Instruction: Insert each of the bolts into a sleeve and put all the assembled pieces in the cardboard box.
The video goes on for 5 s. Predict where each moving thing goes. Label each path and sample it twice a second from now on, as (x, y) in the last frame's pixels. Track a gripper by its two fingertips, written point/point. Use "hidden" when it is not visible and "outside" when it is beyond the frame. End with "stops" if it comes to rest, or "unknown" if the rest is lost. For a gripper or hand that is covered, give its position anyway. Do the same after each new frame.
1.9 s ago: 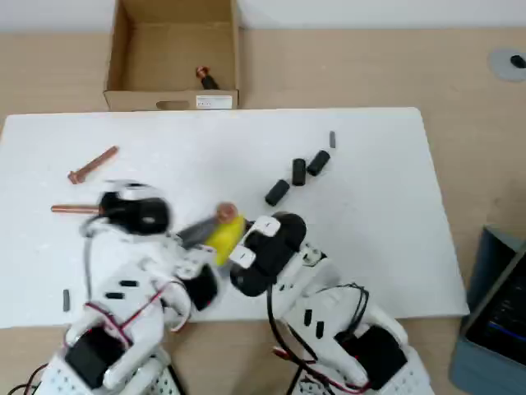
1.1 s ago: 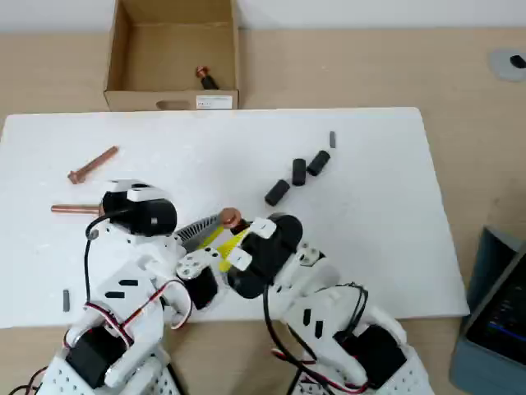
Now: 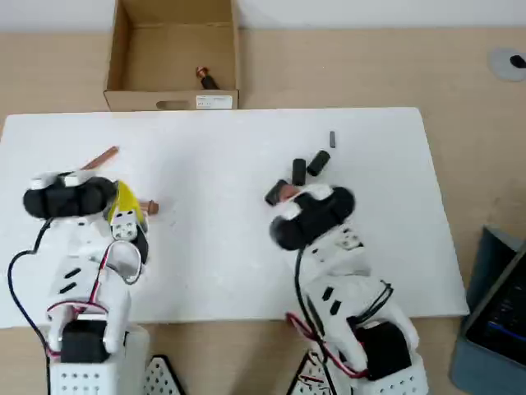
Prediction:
copper bolt: (298, 211) hidden hidden hidden hidden hidden hidden (186, 79) stops
left gripper: (108, 181)/(120, 181) (109, 196)/(120, 197) (110, 207)/(121, 209) stops
right gripper: (290, 216)/(307, 207) (278, 139)/(293, 131) (257, 70)/(272, 63) (210, 45)/(222, 37) (189, 72)/(200, 64) (184, 89)/(198, 79) (183, 85)/(205, 66) (188, 70)/(210, 52) (217, 72)/(240, 57) (272, 95)/(299, 88) (299, 134)/(328, 133)

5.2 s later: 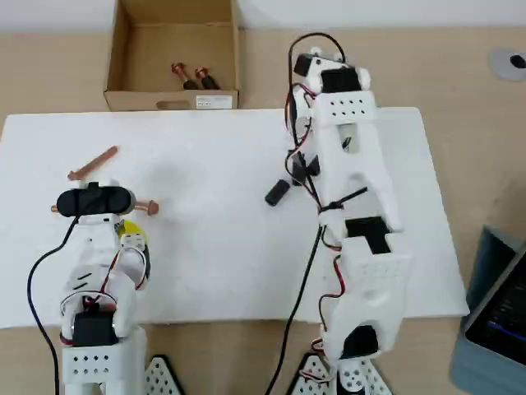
black sleeve: (318, 163) (318, 163) (317, 164) (315, 163) (314, 138) hidden hidden hidden hidden hidden hidden
left gripper: (108, 207)/(118, 209) (108, 207)/(118, 209) (108, 207)/(118, 209) (108, 207)/(118, 209) (108, 207)/(118, 209) (108, 208)/(118, 210) (105, 209)/(116, 211) (95, 199)/(105, 201) (102, 183)/(110, 186) (104, 190)/(109, 208) (105, 189)/(112, 223)
right gripper: (302, 153)/(331, 156) (305, 162)/(333, 167) (302, 165)/(331, 170) (305, 163)/(324, 167) (312, 128)/(329, 132) (339, 104)/(356, 108) (356, 151)/(373, 155) (362, 197)/(381, 199) (358, 207)/(376, 209) (377, 209)/(395, 212) (379, 206)/(397, 209)

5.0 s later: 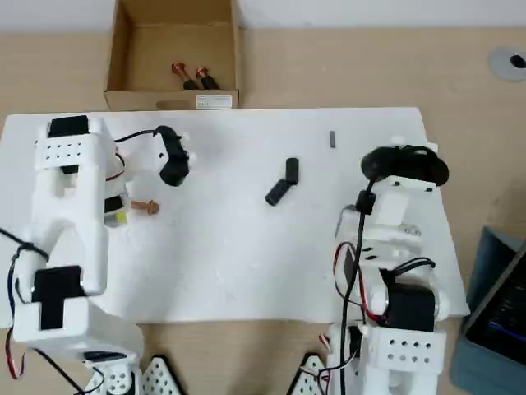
copper bolt: (131, 205) (131, 205) (132, 203) (133, 201) (134, 200) hidden (118, 159) (131, 188) (157, 190) (182, 193) (190, 193)
copper bolt: hidden hidden hidden hidden (76, 219) (51, 251) hidden hidden hidden (34, 263) (34, 263)
black sleeve: hidden hidden hidden hidden hidden hidden hidden hidden hidden (276, 209) (256, 222)
left gripper: (105, 189)/(112, 223) (124, 191)/(131, 219) (131, 192)/(136, 215) (138, 194)/(141, 211) (142, 189)/(144, 201) (135, 158)/(139, 169) (122, 138)/(133, 145) (121, 160)/(134, 160) (144, 169)/(157, 167) (167, 178)/(180, 175) (172, 180)/(187, 176)
right gripper: (379, 206)/(397, 209) (379, 206)/(397, 209) (379, 206)/(397, 209) (379, 206)/(397, 209) (379, 206)/(397, 209) (379, 206)/(397, 209) (378, 210)/(396, 211) (367, 219)/(385, 216) (318, 218)/(336, 212) (269, 217)/(286, 208) (249, 230)/(265, 219)

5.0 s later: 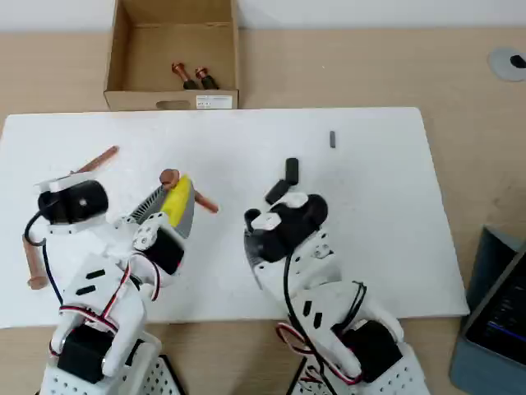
copper bolt: (190, 193) (185, 186) (203, 196) (212, 202) (231, 218) (238, 224) hidden (287, 212) hidden hidden hidden
black sleeve: (256, 222) (241, 224) (239, 221) (238, 221) hidden (235, 221) (238, 222) hidden hidden hidden hidden
left gripper: (172, 180)/(187, 176) (164, 174)/(179, 170) (183, 181)/(198, 178) (193, 187)/(208, 184) (216, 201)/(230, 202) (220, 205)/(251, 211) (201, 186)/(238, 194) (137, 189)/(156, 192) (109, 197)/(121, 199) (108, 210)/(119, 212) (108, 211)/(119, 212)
right gripper: (249, 230)/(265, 219) (234, 231)/(249, 217) (232, 229)/(247, 214) (231, 229)/(246, 214) (230, 230)/(244, 213) (229, 229)/(244, 213) (230, 230)/(245, 214) (264, 221)/(280, 209) (271, 178)/(287, 168) (241, 90)/(257, 81) (210, 60)/(224, 52)

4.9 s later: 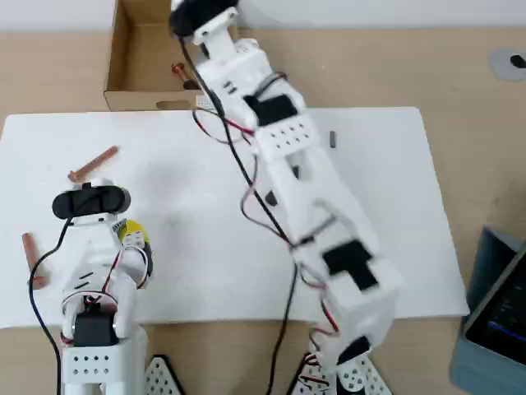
right gripper: (210, 56)/(224, 48) (209, 77)/(222, 70) (216, 74)/(232, 64) (223, 70)/(242, 58) (230, 66)/(251, 53) (246, 93)/(270, 84) (261, 121)/(288, 114) (274, 146)/(303, 142) (274, 160)/(300, 155) (275, 173)/(297, 168) (283, 167)/(303, 162)

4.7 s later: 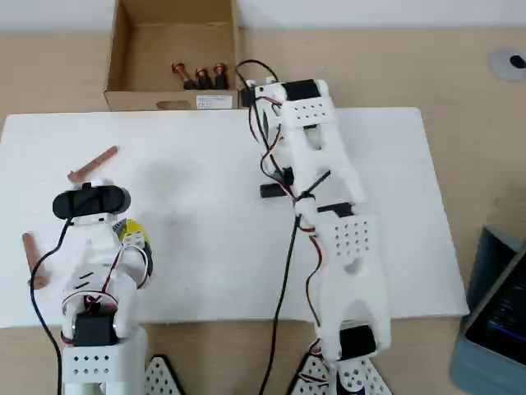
left gripper: (108, 211)/(119, 212) (100, 214)/(111, 215) (92, 217)/(103, 218) (84, 221)/(95, 221) (59, 230)/(70, 230) (35, 239)/(46, 240) (23, 250)/(40, 246) (11, 261)/(35, 252) (11, 272)/(39, 261) (13, 279)/(44, 269) (15, 281)/(38, 268)
right gripper: (275, 179)/(296, 174) (288, 159)/(308, 155) (301, 139)/(319, 136) (314, 119)/(331, 117) (351, 151)/(368, 152) (388, 182)/(404, 187) stops

